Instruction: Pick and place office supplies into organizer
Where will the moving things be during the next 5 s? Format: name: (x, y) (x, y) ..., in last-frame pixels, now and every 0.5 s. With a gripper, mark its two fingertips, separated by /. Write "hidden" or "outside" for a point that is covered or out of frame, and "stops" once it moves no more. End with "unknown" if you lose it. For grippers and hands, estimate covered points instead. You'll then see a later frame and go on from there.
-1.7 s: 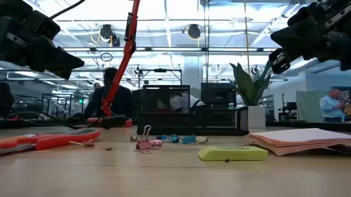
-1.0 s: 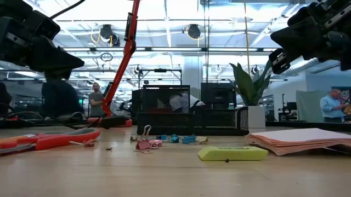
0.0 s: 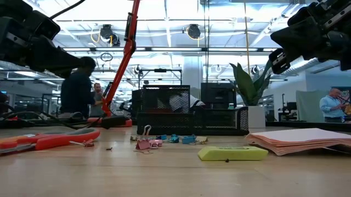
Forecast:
robot's left gripper: (83, 64)/(81, 63) (83, 64)/(81, 63) (83, 64)/(81, 63) (83, 63)/(81, 62) (87, 46)/(84, 44) (92, 40)/(91, 39) (94, 27)/(93, 26) (94, 28)/(94, 27) (95, 36)/(95, 35) stops
robot's right gripper: (275, 45)/(275, 46) (275, 45)/(275, 46) (275, 45)/(275, 46) (275, 44)/(274, 44) (274, 39)/(274, 39) (265, 11)/(263, 13) (249, 10)/(239, 21) (225, 58)/(211, 64) (234, 108)/(214, 109) (246, 160)/(223, 146) (245, 162)/(231, 153)

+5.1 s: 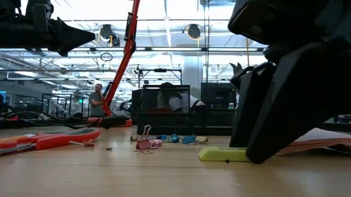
yellow eraser: (233, 154) (220, 153) (199, 86) (170, 62) (162, 67) (164, 87) (166, 96) (167, 106) hidden hidden hidden
robot's right gripper: (246, 163)/(234, 156) (224, 147)/(219, 144) (201, 76)/(198, 77) (168, 43)/(169, 44) (168, 69)/(169, 69) (168, 78)/(169, 78) (169, 92)/(170, 92) (171, 101)/(171, 100) (171, 114)/(172, 113) (167, 104)/(170, 101) (169, 26)/(170, 28)

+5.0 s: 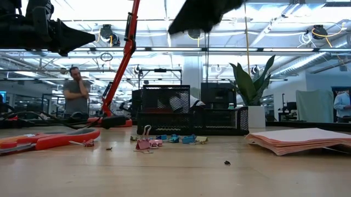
robot's left gripper: (95, 39)/(95, 38) (95, 41)/(95, 40) (92, 42)/(91, 41) (72, 17)/(69, 13) outside outside outside outside outside outside (32, 72)/(29, 71)
robot's right gripper: (169, 26)/(170, 28) outside (248, 26)/(248, 26) (251, 36)/(251, 36) stops

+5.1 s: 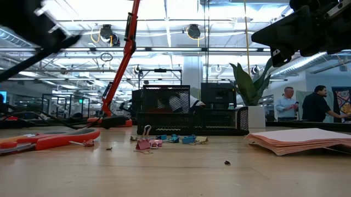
black pen: (36, 59) (98, 58) (161, 57) (179, 82) (178, 91) (177, 91) (169, 104) stops
robot's left gripper: (61, 48)/(58, 45) (143, 3)/(142, 1) (177, 40)/(178, 40) (183, 79)/(183, 79) (182, 89)/(182, 88) (181, 91)/(181, 90) (181, 91)/(181, 90) (152, 14)/(151, 11) (64, 19)/(64, 18) outside outside
robot's right gripper: (251, 37)/(251, 37) (251, 37)/(251, 37) (251, 37)/(251, 37) (248, 43)/(248, 43) (246, 48)/(246, 48) stops

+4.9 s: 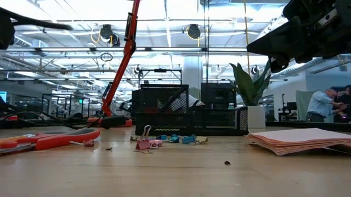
black pen: hidden hidden hidden hidden hidden hidden (40, 66) (139, 26) (172, 51) (176, 80) (173, 87)
robot's left gripper: outside outside outside outside outside outside (42, 66)/(39, 65) outside (177, 55)/(177, 54) (179, 81)/(179, 81) (173, 93)/(173, 92)

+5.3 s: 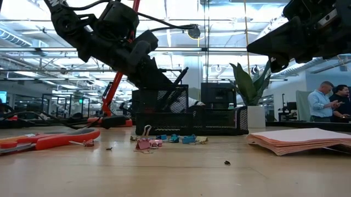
black pen: (171, 90) (169, 100) stops
robot's left gripper: (171, 95)/(171, 95) (172, 92)/(173, 91) (146, 2)/outside outside outside outside outside outside outside outside outside

